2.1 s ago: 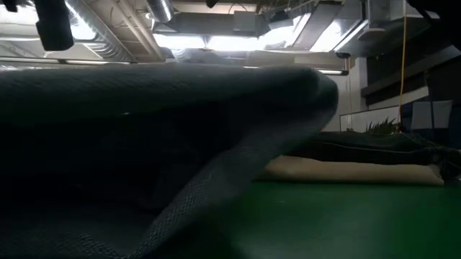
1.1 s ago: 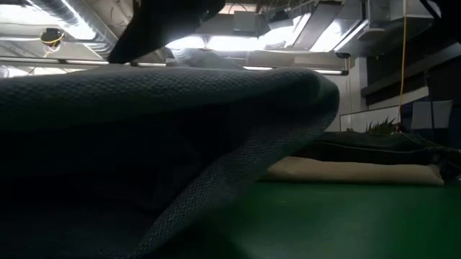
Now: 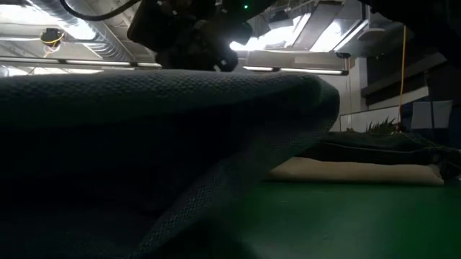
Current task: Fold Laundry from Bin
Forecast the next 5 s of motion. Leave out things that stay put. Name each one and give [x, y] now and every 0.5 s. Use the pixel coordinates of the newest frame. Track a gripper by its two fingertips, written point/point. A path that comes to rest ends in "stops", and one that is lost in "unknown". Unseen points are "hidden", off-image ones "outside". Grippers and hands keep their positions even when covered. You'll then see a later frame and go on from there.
light blue jeans: [148, 154] [155, 165] [156, 165] [157, 165] [158, 164] [153, 156] [151, 155] [149, 157] [149, 157] [148, 156] [143, 155]
right gripper: [184, 115]/[191, 117] [186, 133]/[193, 135] [195, 136]/[203, 137] [205, 139]/[212, 140] [215, 142]/[222, 142] [212, 141]/[220, 142] [210, 138]/[218, 139] [191, 112]/[196, 113] [174, 102]/[179, 103] [161, 131]/[167, 132] [172, 138]/[178, 139]

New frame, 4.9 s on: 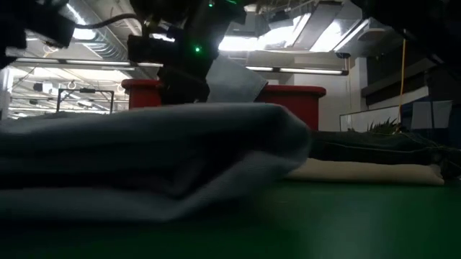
light blue jeans: [144, 155] [138, 157] [134, 153] [129, 147] [134, 151] [140, 157] [144, 158] [147, 160] [146, 160] [139, 160] [133, 158]
right gripper: [173, 142]/[179, 143] [169, 119]/[175, 121] [186, 109]/[196, 111] [218, 134]/[230, 136] [229, 133]/[248, 135] [237, 140]/[267, 145] [250, 156]/[287, 171] [254, 152]/[291, 171] [221, 89]/[242, 95] [205, 129]/[216, 132] [195, 143]/[202, 144]

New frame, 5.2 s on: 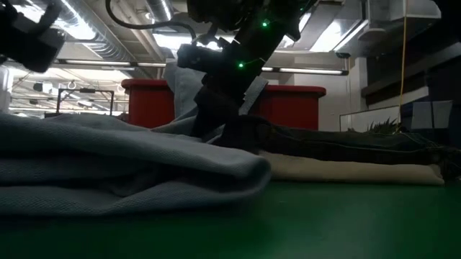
light blue jeans: [131, 157] [131, 157] [131, 157] [131, 157] [131, 157] [131, 157] [131, 157] [131, 157] [133, 153] [136, 148] [138, 142]
left gripper: outside outside [85, 70]/[91, 69] [169, 73]/[175, 72] [215, 62]/[222, 61] [219, 34]/[227, 33] [206, 38]/[216, 35] [201, 54]/[211, 51] outside outside outside
right gripper: [193, 141]/[200, 142] [198, 105]/[204, 107] [230, 34]/[236, 35] [262, 29]/[266, 31] [274, 36]/[278, 38] [274, 37]/[278, 38] [280, 41]/[284, 42] [282, 42]/[286, 44] outside outside outside

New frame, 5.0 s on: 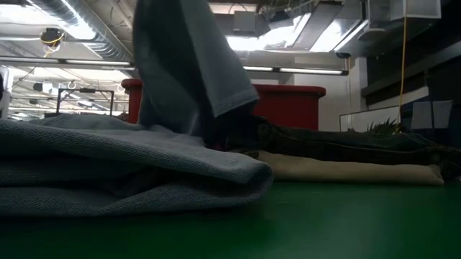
light blue jeans: [138, 142] [131, 139] [128, 137] [127, 137] [127, 137] [128, 137] [126, 137] [128, 139] [139, 141] [156, 141] [166, 139]
left gripper: outside outside [75, 1]/[81, 1] outside outside outside outside [102, 11]/[109, 9] [153, 26]/[159, 23] [220, 35]/[225, 32] [248, 22]/[252, 20]
right gripper: outside [244, 61]/[249, 63] [222, 111]/[231, 113] [209, 116]/[223, 119] [208, 125]/[222, 128] [212, 128]/[222, 129] [222, 120]/[227, 121] [232, 82]/[237, 84] [268, 41]/[273, 43] [320, 14]/[325, 15] [349, 1]/[354, 2]

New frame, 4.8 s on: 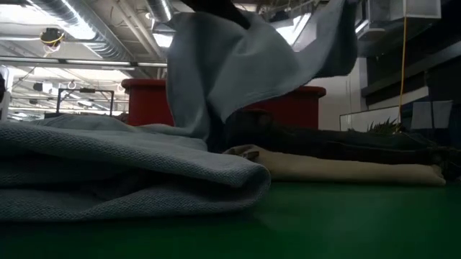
light blue jeans: [166, 139] [167, 140] [169, 143] [170, 147] [171, 150] [177, 148] [177, 148] [177, 148] [178, 148] stops
left gripper: [245, 29]/[249, 26] [252, 13]/[257, 11] [254, 28]/[259, 26] [256, 43]/[261, 41] [258, 58]/[263, 56] [278, 26]/[285, 18] [259, 62]/[265, 58] [243, 104]/[252, 102] [256, 100]/[261, 98] [272, 65]/[278, 63] [288, 31]/[295, 27]
right gripper: [349, 1]/[354, 2] outside outside outside [385, 19]/[390, 20] [384, 20]/[389, 21] [384, 20]/[389, 21] [384, 20]/[389, 21] [384, 20]/[389, 21] [385, 18]/[390, 19] [385, 16]/[390, 16]

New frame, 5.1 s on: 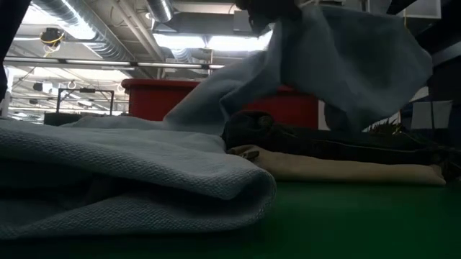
light blue jeans: [181, 148] [181, 150] [177, 153] [170, 156] [171, 155] [169, 154] stops
left gripper: [292, 24]/[298, 20] [287, 32]/[295, 26] [227, 43]/[236, 40] [190, 114]/[194, 113] [137, 140]/[143, 140] [144, 128]/[150, 128] [120, 99]/[124, 99] [111, 119]/[115, 119] [101, 139]/[107, 138] [122, 129]/[128, 129] [151, 113]/[156, 112]

